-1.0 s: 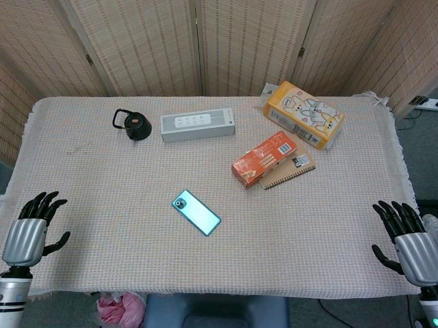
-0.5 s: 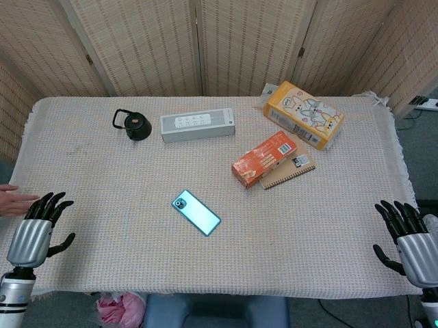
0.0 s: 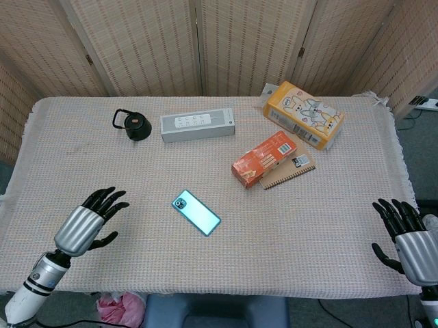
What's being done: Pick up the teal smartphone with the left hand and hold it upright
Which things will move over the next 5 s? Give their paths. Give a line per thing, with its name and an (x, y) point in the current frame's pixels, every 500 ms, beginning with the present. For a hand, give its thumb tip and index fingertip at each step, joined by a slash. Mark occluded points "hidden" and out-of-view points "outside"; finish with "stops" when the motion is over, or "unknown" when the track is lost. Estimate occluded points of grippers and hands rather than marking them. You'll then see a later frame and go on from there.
teal smartphone: (196, 213) (196, 213) (196, 213) (196, 213) (196, 213) (198, 214) (199, 216) (196, 215) (189, 209) (177, 202) (164, 197)
left robot hand: (117, 233)/(129, 204) (163, 240)/(184, 216) (187, 237)/(211, 215) (193, 232)/(217, 211) (195, 230)/(217, 210) (198, 231)/(219, 212) (200, 232)/(217, 211) (196, 227)/(209, 203) (188, 218)/(197, 193) (173, 206)/(179, 184) (157, 200)/(164, 180)
right robot hand: (374, 244)/(374, 203) (374, 244)/(374, 203) (375, 243)/(375, 202) (377, 243)/(377, 202) (380, 243)/(380, 202) stops

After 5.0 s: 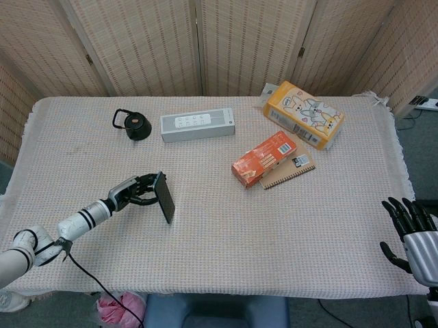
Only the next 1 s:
left robot hand: (157, 200)/(164, 180) (152, 200)/(155, 181) (142, 185)/(141, 175)

